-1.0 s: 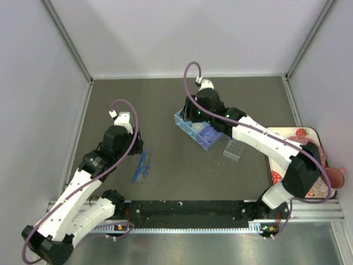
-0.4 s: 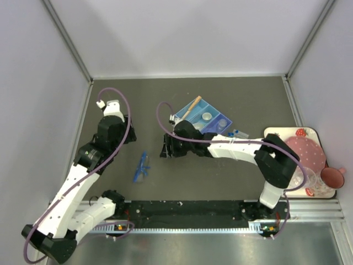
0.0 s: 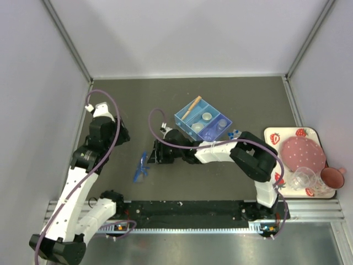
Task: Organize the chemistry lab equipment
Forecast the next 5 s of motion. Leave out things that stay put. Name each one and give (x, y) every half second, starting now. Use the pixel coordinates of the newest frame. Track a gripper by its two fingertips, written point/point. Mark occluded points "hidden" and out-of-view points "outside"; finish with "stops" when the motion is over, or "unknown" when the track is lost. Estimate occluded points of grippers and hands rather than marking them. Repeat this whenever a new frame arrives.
blue safety glasses: (142, 167) (142, 167) (141, 169) (139, 174) (137, 172) stops
robot's right gripper: (148, 162)/(155, 162) (136, 165)/(143, 165) (137, 167)/(143, 167) (137, 172)/(143, 172) (136, 163)/(138, 163) (139, 161)/(139, 161) (140, 166)/(146, 164) (135, 172)/(142, 168) (133, 174)/(141, 169) (132, 175)/(139, 171) (135, 172)/(135, 172)

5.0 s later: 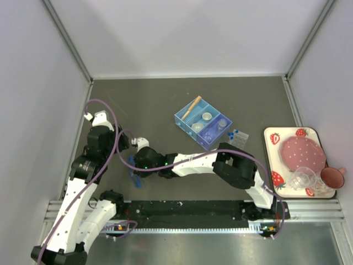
blue safety glasses: (136, 171) (150, 161) (180, 123) (188, 107) (190, 108) (191, 109) (190, 108) hidden hidden hidden (190, 112)
robot's left gripper: (115, 141)/(127, 137) (114, 139)/(126, 135) (117, 140)/(129, 136) (127, 145)/(137, 143) (130, 144)/(140, 143) (132, 145)/(141, 144) (133, 145)/(142, 144) (132, 145)/(142, 144) (134, 146)/(144, 145) (139, 124)/(156, 122) (127, 105)/(146, 103)
robot's right gripper: (135, 172)/(135, 172) (154, 158)/(154, 158) (182, 120)/(183, 120) (192, 107)/(192, 107) (197, 107)/(197, 107) (194, 114)/(194, 114) (193, 111)/(195, 115) (188, 110)/(193, 115) (206, 95)/(223, 104) (243, 105)/(267, 110) (243, 104)/(267, 106)

